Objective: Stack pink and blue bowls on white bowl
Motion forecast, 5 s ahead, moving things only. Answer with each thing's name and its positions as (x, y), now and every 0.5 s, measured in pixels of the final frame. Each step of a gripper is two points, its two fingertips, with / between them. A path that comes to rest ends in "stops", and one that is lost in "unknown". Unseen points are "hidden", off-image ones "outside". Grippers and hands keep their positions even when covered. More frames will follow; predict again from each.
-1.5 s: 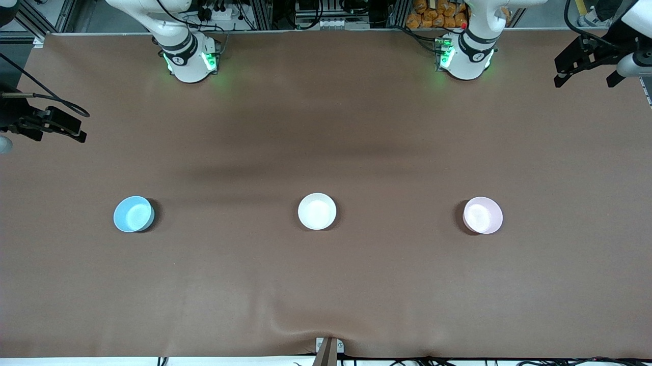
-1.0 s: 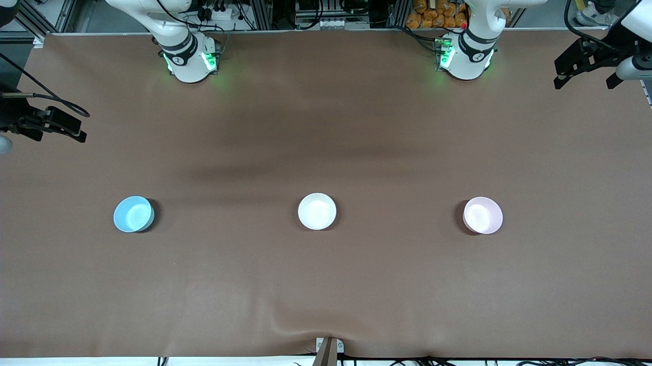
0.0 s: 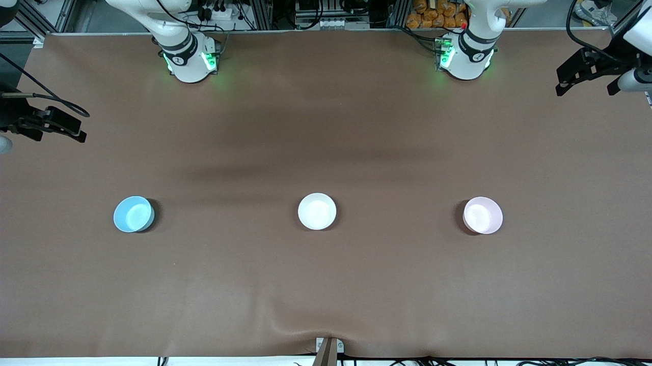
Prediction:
pink bowl: (483, 216) (483, 216) (483, 216) (483, 216) (483, 216) (483, 216) (482, 214) (469, 210) (418, 194) (355, 173) (322, 185)
robot's left gripper: (559, 93)/(607, 91) (556, 98)/(601, 97) (544, 129)/(585, 128) (513, 172)/(546, 171) (494, 202)/(522, 200) (491, 210)/(513, 208) (494, 213)/(501, 212) (489, 214)/(489, 214) (436, 193)/(436, 193) (373, 171)/(374, 170) (339, 183)/(340, 183)

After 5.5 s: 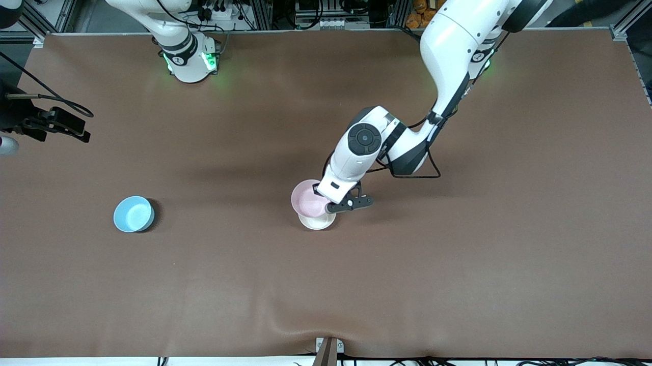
pink bowl: (311, 198) (314, 206) (315, 209) stops
blue bowl: (133, 215) (133, 215) (133, 215) (133, 215) (133, 215) (133, 215) (133, 215) (133, 213) (148, 212) (181, 212) (214, 212)
robot's left gripper: (328, 196)/(328, 196) (330, 203)/(330, 203) (329, 205)/(331, 205) (330, 210)/(352, 205) (452, 168)/(491, 165) (528, 139)/(570, 140) (533, 122)/(577, 122) (539, 118)/(583, 118) (550, 119)/(594, 118) (548, 126)/(591, 125) (551, 126)/(594, 125)
robot's right gripper: (47, 138)/(87, 139) (47, 137)/(87, 138) (51, 139)/(90, 141) (52, 159)/(87, 163) (63, 187)/(95, 188) (86, 206)/(115, 206) (98, 211)/(124, 212) (113, 212)/(118, 212) (114, 207)/(115, 207) (135, 205)/(136, 205) (188, 206)/(188, 207)

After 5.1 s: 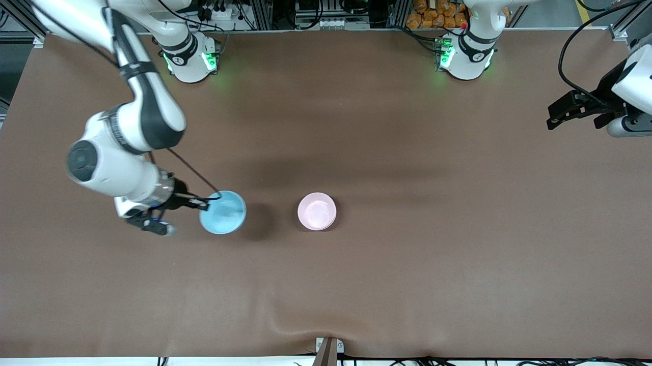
blue bowl: (222, 212) (260, 207) (298, 202) (312, 200) (316, 201) (317, 203) (317, 205) (315, 209) stops
robot's right gripper: (204, 207)/(205, 207) (254, 192)/(255, 192) (287, 193)/(287, 193) (300, 190)/(301, 191) (300, 193)/(301, 193) (303, 194)/(304, 194) (302, 197)/(303, 198) (299, 201)/(299, 201) (292, 199)/(303, 204) (278, 201)/(301, 212) (211, 200)/(237, 210)

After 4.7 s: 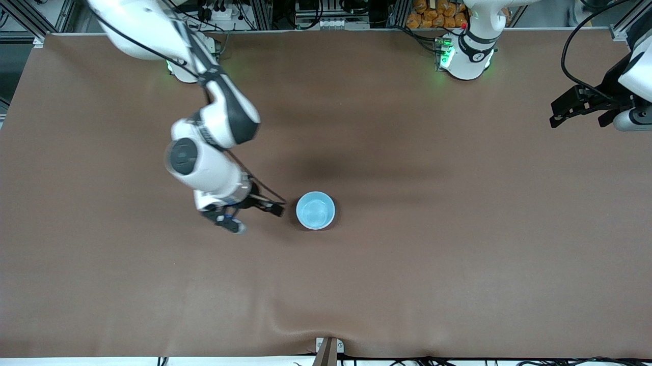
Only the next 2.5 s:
robot's right gripper: (255, 202)/(279, 213) (186, 198)/(211, 207) (123, 183)/(151, 187) (86, 156)/(122, 155) (51, 145)/(94, 138) (46, 137)/(88, 137)

